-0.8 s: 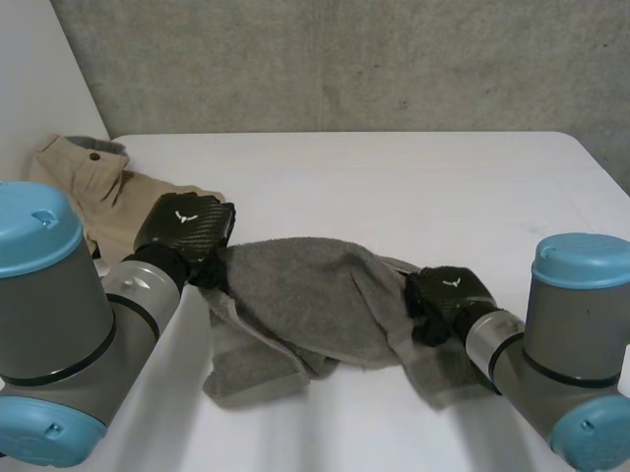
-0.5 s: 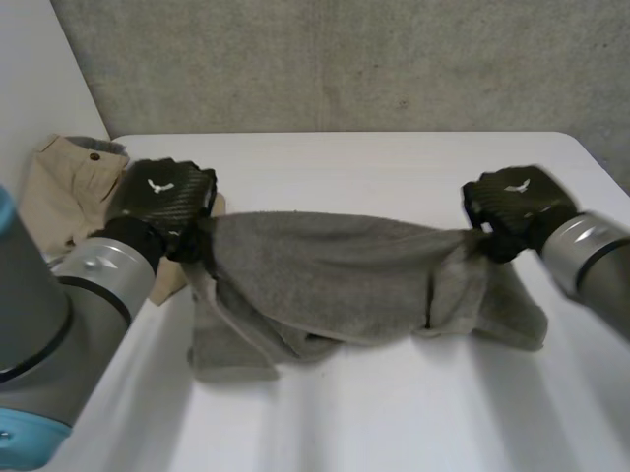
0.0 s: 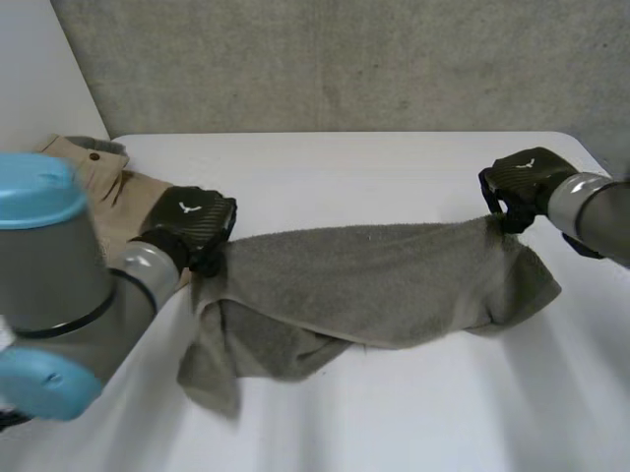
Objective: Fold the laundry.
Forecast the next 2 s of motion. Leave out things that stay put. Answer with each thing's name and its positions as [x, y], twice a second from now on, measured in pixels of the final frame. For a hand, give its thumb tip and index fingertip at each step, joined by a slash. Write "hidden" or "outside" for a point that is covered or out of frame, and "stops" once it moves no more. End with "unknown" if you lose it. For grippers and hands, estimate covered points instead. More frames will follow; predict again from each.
left robot hand: [219, 272]/[222, 250] [228, 306]/[244, 240] [236, 330]/[259, 238] [248, 338]/[272, 253] [262, 340]/[285, 265]
right robot hand: [502, 227]/[497, 213] [496, 291]/[465, 245] [481, 316]/[444, 267] [485, 280]/[470, 259] [518, 255]/[513, 237]

